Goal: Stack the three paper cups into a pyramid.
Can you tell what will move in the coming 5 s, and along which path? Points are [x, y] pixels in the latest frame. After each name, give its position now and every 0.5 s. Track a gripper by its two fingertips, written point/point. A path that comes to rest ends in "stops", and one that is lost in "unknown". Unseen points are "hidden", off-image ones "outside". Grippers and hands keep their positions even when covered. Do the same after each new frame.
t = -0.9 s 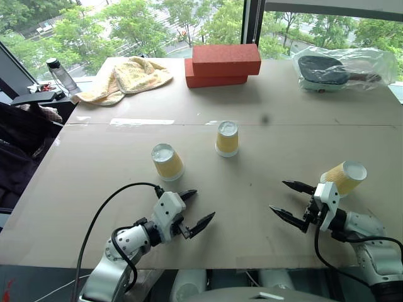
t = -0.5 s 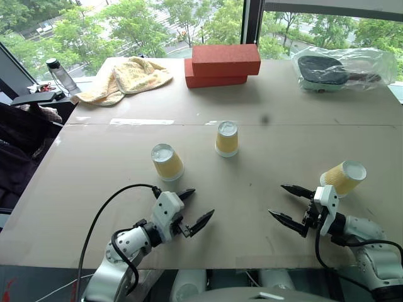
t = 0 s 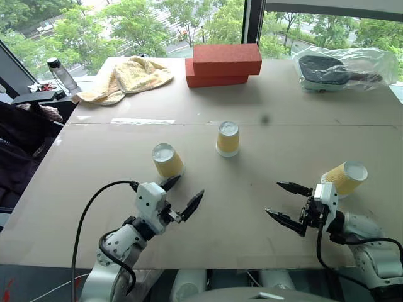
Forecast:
yellow paper cup: [167, 162] [165, 162] [163, 163] [167, 164] [201, 169] [234, 179] [240, 185] [238, 187] stops
yellow paper cup: [227, 139] [227, 139] [227, 139] [227, 139] [227, 139] [227, 139] [227, 139] [226, 139] [222, 139] [222, 139] [250, 155]
left gripper: [181, 175]/[204, 189] [160, 155]/[187, 165] [149, 145]/[178, 151] [153, 149]/[180, 153] [192, 153]/[215, 162] [224, 156]/[243, 176] [217, 151]/[234, 178] [178, 141]/[198, 165] [148, 139]/[171, 159] [156, 144]/[176, 167] [181, 147]/[194, 174]
right gripper: [276, 183]/[264, 209] [270, 175]/[259, 204] [266, 169]/[255, 199] [265, 167]/[254, 198] [275, 168]/[262, 198] [282, 164]/[267, 191] [279, 150]/[262, 175] [254, 132]/[238, 155] [225, 116]/[211, 137] [222, 120]/[211, 136] [251, 136]/[240, 151]

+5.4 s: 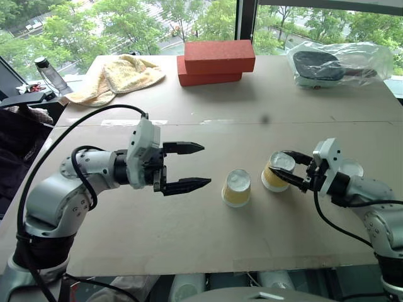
yellow paper cup: [278, 172] [269, 187] [268, 191] stops
yellow paper cup: [343, 179] [343, 179] [343, 179] [343, 179] [343, 179] [343, 179] [332, 168] [304, 163] [269, 170] [264, 174] [264, 172]
left gripper: [205, 148]/[212, 180] [208, 166]/[208, 203] [212, 167]/[210, 206] [225, 158]/[225, 194] [242, 146]/[248, 178] [249, 148]/[256, 179] [236, 149]/[243, 180] [221, 152]/[224, 187] [210, 158]/[211, 197] stops
right gripper: [281, 151]/[268, 167] [269, 167]/[259, 186] [272, 170]/[260, 196] [305, 167]/[285, 190] [353, 164]/[324, 175] [368, 164]/[337, 169] [354, 153]/[325, 160] [320, 145]/[296, 160] [278, 146]/[261, 172] [270, 149]/[256, 178] [266, 144]/[254, 181]

